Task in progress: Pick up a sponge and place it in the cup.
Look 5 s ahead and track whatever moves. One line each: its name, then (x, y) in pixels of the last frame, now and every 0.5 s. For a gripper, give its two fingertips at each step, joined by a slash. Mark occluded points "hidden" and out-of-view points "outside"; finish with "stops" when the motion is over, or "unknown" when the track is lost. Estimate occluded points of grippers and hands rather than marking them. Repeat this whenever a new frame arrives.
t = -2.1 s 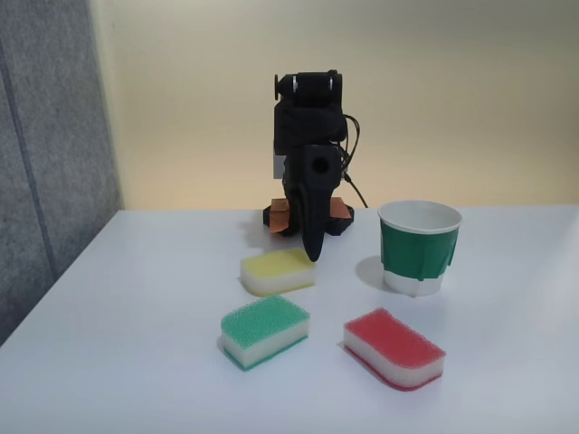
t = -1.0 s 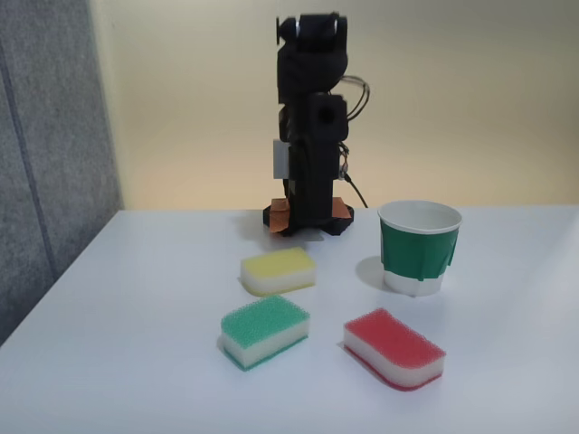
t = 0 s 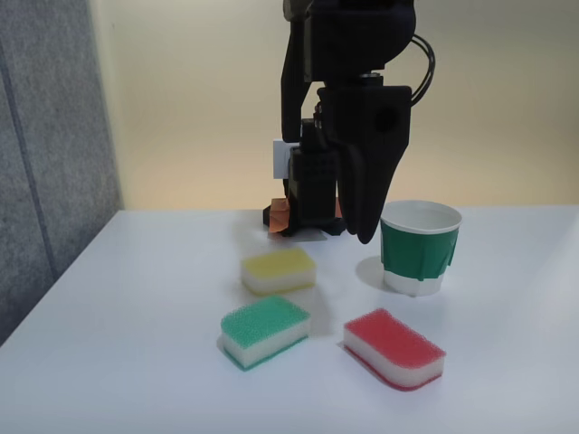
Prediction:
red and white sponge: (394, 349) (394, 349) (394, 349) (394, 349) (394, 349) (404, 358) (460, 400) (475, 369) (444, 278) (424, 197) (437, 168)
black robot gripper: (353, 232)/(365, 241) (393, 271)/(412, 284) (383, 276)/(426, 305) (361, 272)/(432, 321) (351, 282)/(445, 344) (360, 321)/(456, 383) (403, 383)/(463, 414) (416, 358)/(448, 368) (396, 268)/(416, 278) (384, 188)/(396, 197) (401, 161)/(411, 169)

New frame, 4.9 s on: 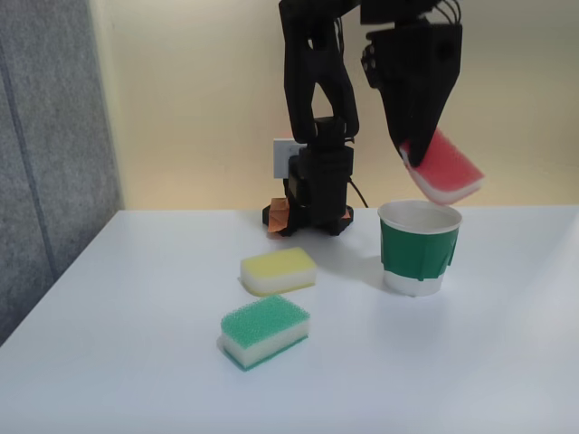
red and white sponge: (441, 165) (423, 180) (423, 205) (422, 230) (422, 241) stops
black robot gripper: (404, 158)/(414, 165) (388, 172)/(400, 181) (370, 173)/(381, 180) (352, 175)/(362, 179) (328, 192)/(336, 196) (317, 217)/(323, 223) (315, 237)/(319, 243) (313, 255)/(318, 262) stops

